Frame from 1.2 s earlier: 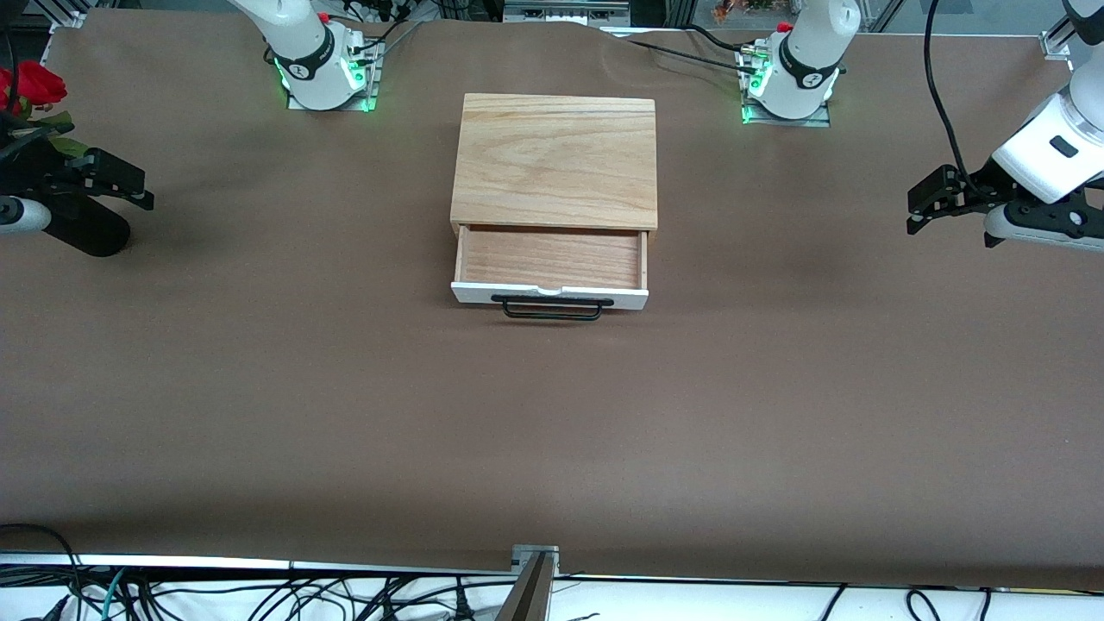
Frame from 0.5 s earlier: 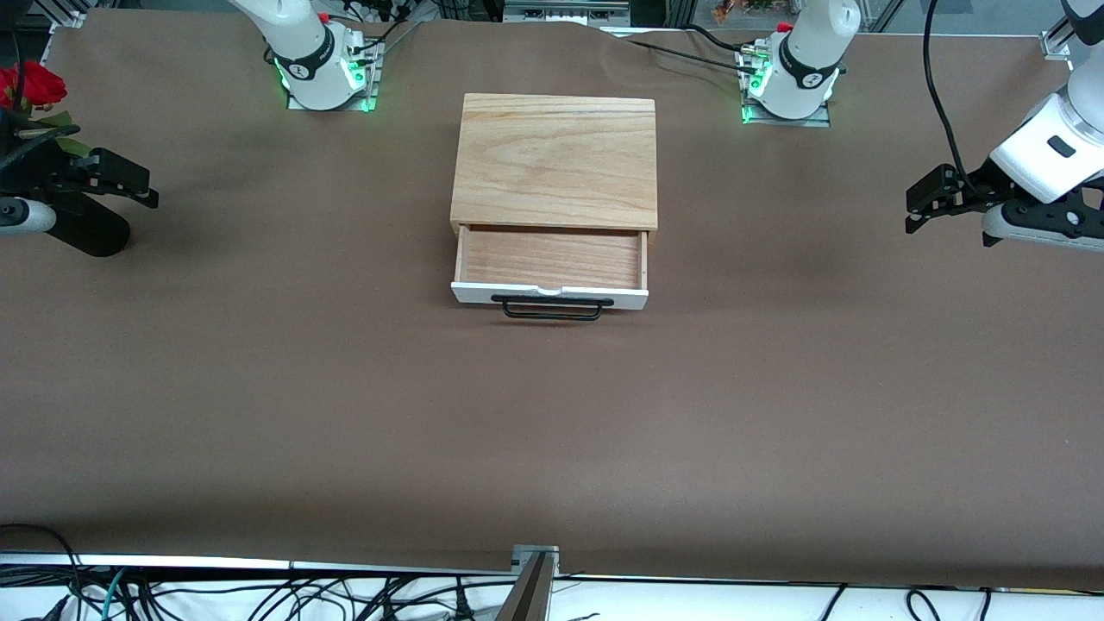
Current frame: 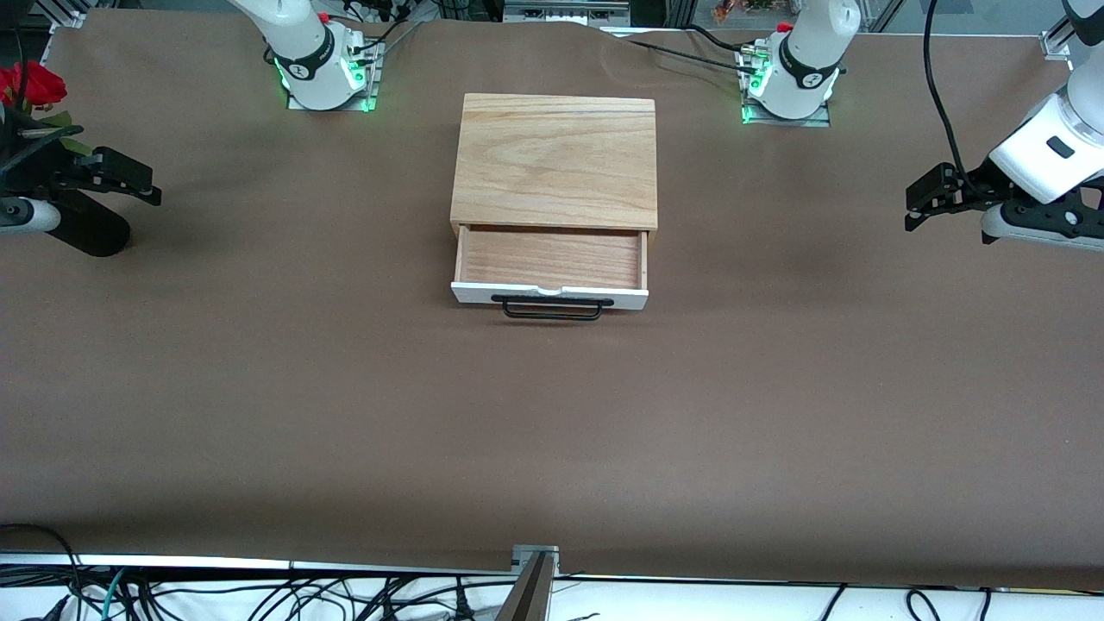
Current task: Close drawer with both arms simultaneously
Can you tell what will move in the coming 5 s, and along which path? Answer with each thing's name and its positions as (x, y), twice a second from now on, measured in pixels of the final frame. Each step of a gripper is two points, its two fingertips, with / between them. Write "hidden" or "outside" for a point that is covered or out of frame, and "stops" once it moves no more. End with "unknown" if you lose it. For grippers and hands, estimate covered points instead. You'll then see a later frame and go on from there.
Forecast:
robot's left gripper: (907, 226)/(978, 237) (906, 226)/(976, 237) (906, 227)/(975, 238) (904, 223)/(973, 234) (903, 220)/(972, 231) (903, 220)/(971, 231) (902, 220)/(971, 231) (862, 221)/(922, 236) (755, 264)/(805, 284) (653, 311)/(693, 323) (595, 310)/(635, 323)
robot's right gripper: (87, 201)/(155, 196) (101, 202)/(166, 195) (101, 202)/(167, 195) (104, 203)/(169, 196) (107, 203)/(172, 196) (109, 203)/(174, 196) (110, 203)/(175, 196) (112, 203)/(176, 196) (229, 241)/(283, 225) (374, 331)/(416, 322) (464, 350)/(504, 344)

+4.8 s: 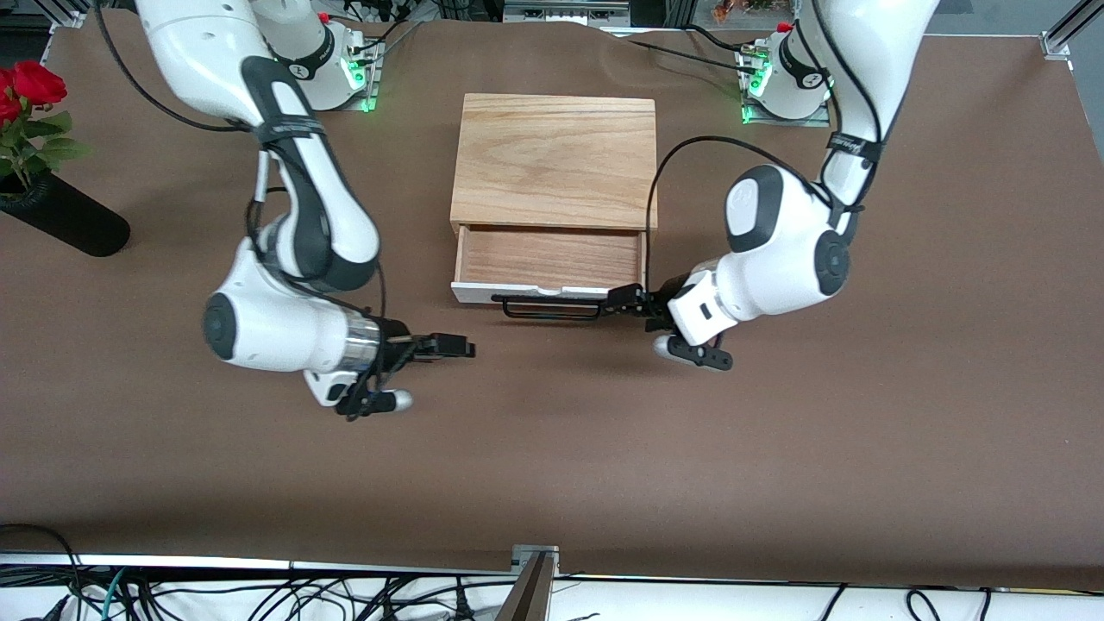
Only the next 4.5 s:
white-fronted wooden drawer with black handle: (552, 245) (552, 245) (552, 244) (552, 238) (552, 229) (554, 213) (555, 192) stops
robot's left gripper: (601, 311)/(641, 324) (592, 310)/(631, 321) (586, 303)/(625, 315) (587, 296)/(625, 308) (586, 287)/(624, 300) (589, 268)/(626, 281) (593, 243)/(630, 257) (596, 233)/(633, 247) (648, 275)/(688, 295) (801, 273)/(864, 294)
robot's right gripper: (433, 355)/(473, 350) (465, 330)/(505, 324) (457, 314)/(497, 308) (465, 301)/(504, 295) (467, 287)/(507, 281) (474, 271)/(515, 264) (488, 248)/(528, 240) (487, 244)/(527, 236) (387, 274)/(430, 270) (222, 302)/(274, 291)

